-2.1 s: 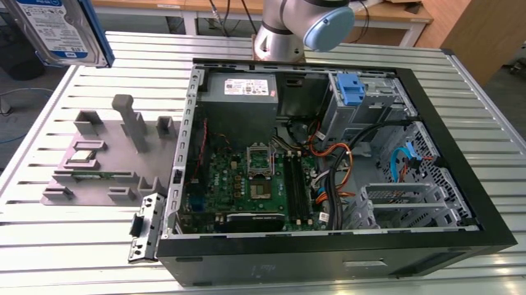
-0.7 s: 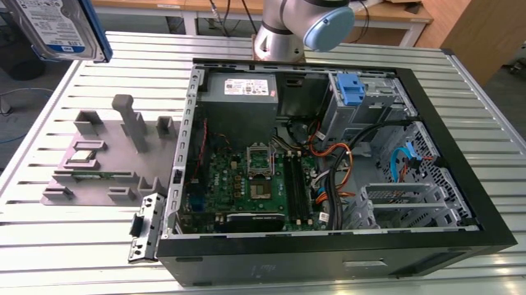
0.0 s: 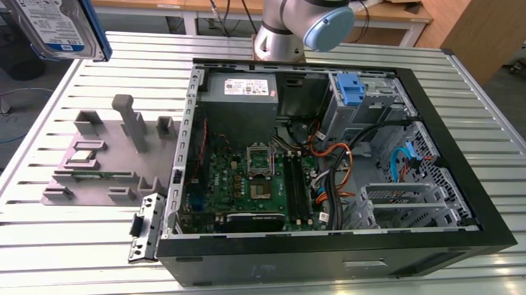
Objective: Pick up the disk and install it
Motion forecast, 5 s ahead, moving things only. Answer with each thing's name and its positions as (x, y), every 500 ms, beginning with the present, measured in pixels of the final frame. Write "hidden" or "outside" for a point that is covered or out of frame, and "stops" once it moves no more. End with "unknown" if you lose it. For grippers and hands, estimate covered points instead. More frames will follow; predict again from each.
hard disk in blue caddy: (58, 25) (62, 25) (67, 25) (71, 25) (72, 25) (72, 25) (72, 25) (75, 25) (78, 25) (81, 25) (89, 25)

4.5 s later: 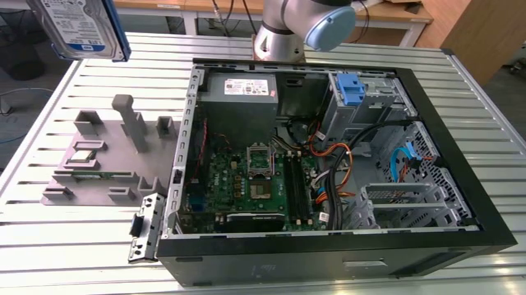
hard disk in blue caddy: (81, 25) (89, 25) (97, 26) (106, 26) (107, 26) (108, 25) (108, 25) (109, 25) stops

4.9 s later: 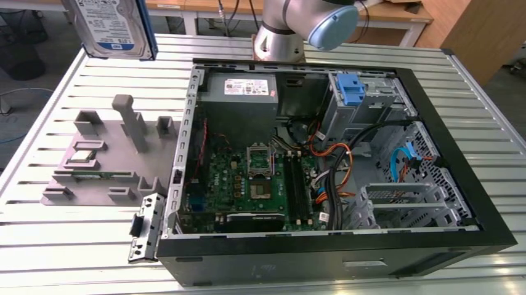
hard disk in blue caddy: (113, 25) (114, 25) (115, 25) (116, 25) (117, 25) (120, 25) (122, 25) (124, 25) (127, 25) (129, 25) (132, 25)

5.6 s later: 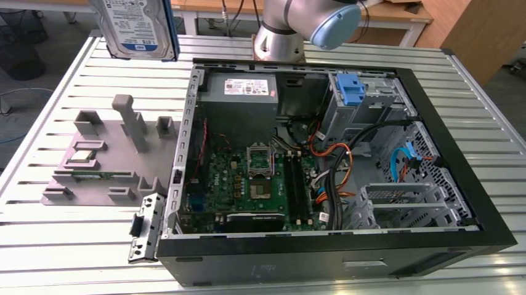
hard disk in blue caddy: (136, 25) (138, 25) (140, 25) (142, 25) (144, 25) (146, 25) (147, 25) (149, 25) (151, 25) (155, 25) (161, 25)

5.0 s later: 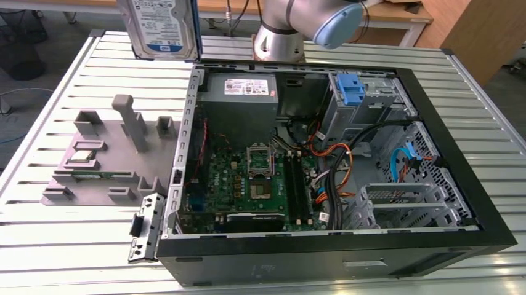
hard disk in blue caddy: (161, 25) (167, 26) (172, 26) (178, 26) (184, 26) (190, 26) (196, 26) (203, 26) (209, 27) (216, 27) (223, 27)

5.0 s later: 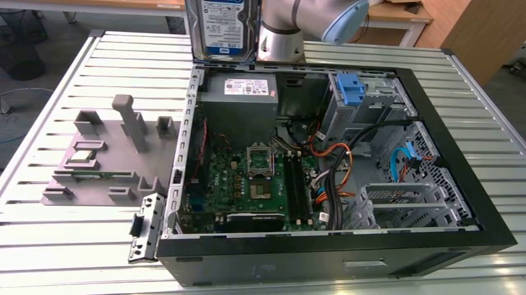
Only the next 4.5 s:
hard disk in blue caddy: (223, 27) (236, 27) (250, 28) (264, 28) (278, 29) (280, 29) (280, 29) stops

